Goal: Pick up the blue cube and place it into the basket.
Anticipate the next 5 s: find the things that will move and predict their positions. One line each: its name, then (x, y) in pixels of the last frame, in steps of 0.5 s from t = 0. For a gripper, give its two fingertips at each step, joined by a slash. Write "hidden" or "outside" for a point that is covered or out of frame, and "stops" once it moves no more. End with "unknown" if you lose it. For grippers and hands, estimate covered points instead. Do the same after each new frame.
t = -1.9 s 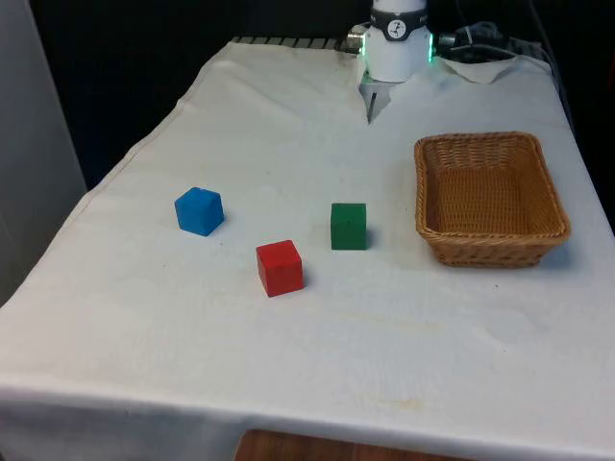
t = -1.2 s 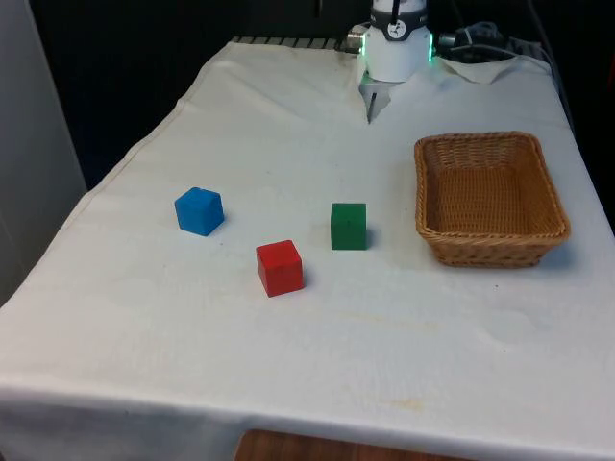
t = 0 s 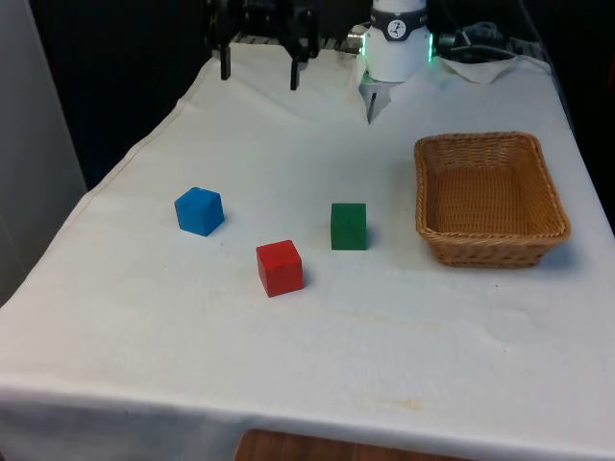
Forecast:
black two-finger gripper: (225, 79)/(293, 89) (188, 96)/(254, 107) (168, 111)/(231, 122) (163, 132)/(225, 144) (158, 153)/(218, 165) (158, 173)/(216, 185) (161, 189)/(218, 203) (163, 200)/(219, 214) (172, 206)/(209, 217) (174, 206)/(209, 217) (177, 195)/(213, 208)

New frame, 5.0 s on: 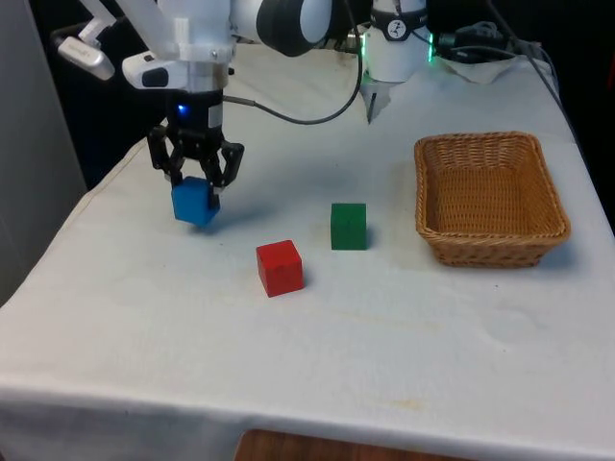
blue cube: (195, 201) (201, 188) (212, 173) (235, 160) (257, 147) (282, 137) (311, 131) (341, 126) (375, 123) (408, 123) (435, 129)
black two-finger gripper: (177, 195)/(213, 208) (183, 183)/(219, 195) (193, 168)/(231, 179) (215, 156)/(254, 165) (237, 144)/(276, 152) (261, 135)/(302, 141) (289, 130)/(331, 135) (320, 125)/(362, 130) (354, 122)/(397, 126) (386, 123)/(431, 126) (413, 131)/(458, 133)

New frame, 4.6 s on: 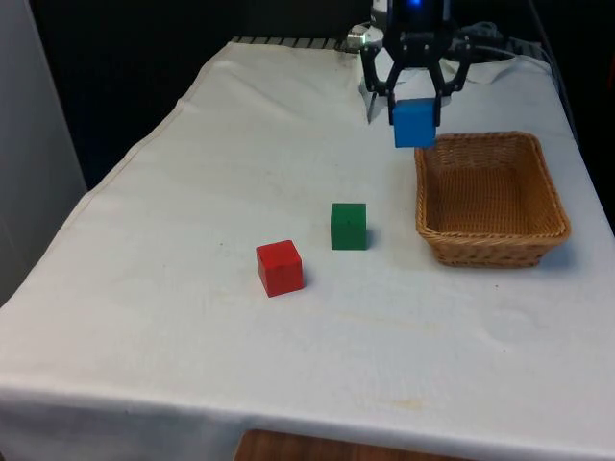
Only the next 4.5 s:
blue cube: (414, 123) (440, 131) (467, 139) (475, 156) (479, 176) (480, 186) (481, 196) (482, 204) stops
black two-finger gripper: (392, 124)/(437, 126) (418, 133)/(463, 135) (444, 141)/(490, 143) (452, 158)/(497, 160) (456, 178)/(501, 179) (453, 185)/(506, 185) (450, 191)/(511, 192) (446, 195)/(514, 195) (439, 183)/(509, 183) (430, 167)/(503, 168)

